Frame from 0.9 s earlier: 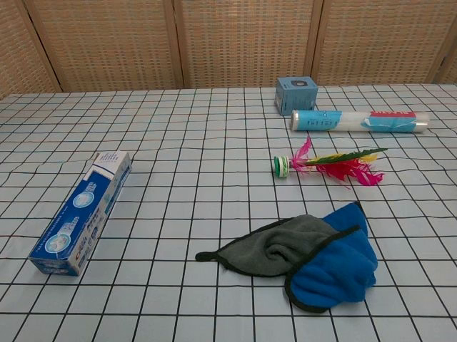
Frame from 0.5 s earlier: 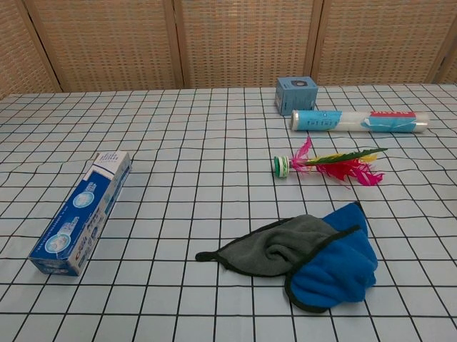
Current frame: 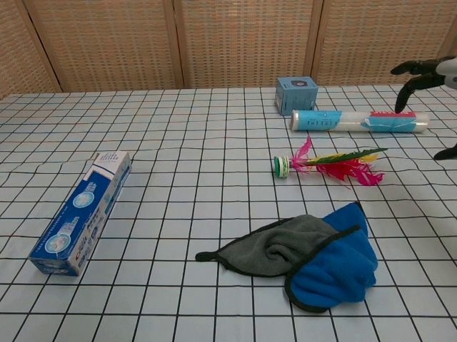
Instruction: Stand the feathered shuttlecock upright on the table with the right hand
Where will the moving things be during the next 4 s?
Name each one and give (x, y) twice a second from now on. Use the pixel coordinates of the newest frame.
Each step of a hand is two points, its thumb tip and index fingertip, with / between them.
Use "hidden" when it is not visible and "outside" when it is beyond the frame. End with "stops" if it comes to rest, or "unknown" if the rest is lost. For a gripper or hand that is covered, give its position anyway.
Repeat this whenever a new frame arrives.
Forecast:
colorful feathered shuttlecock: (332, 164) (332, 164) (332, 164) (338, 160) (396, 131) (373, 126) (370, 144) (386, 142) (387, 141)
right robot hand: (435, 157)/(397, 112) (376, 158)/(361, 142) (364, 158)/(358, 149) (365, 147)/(366, 145) (388, 101)/(391, 99) (396, 107)/(397, 103) (391, 140)/(380, 123) (414, 136)/(344, 61) outside

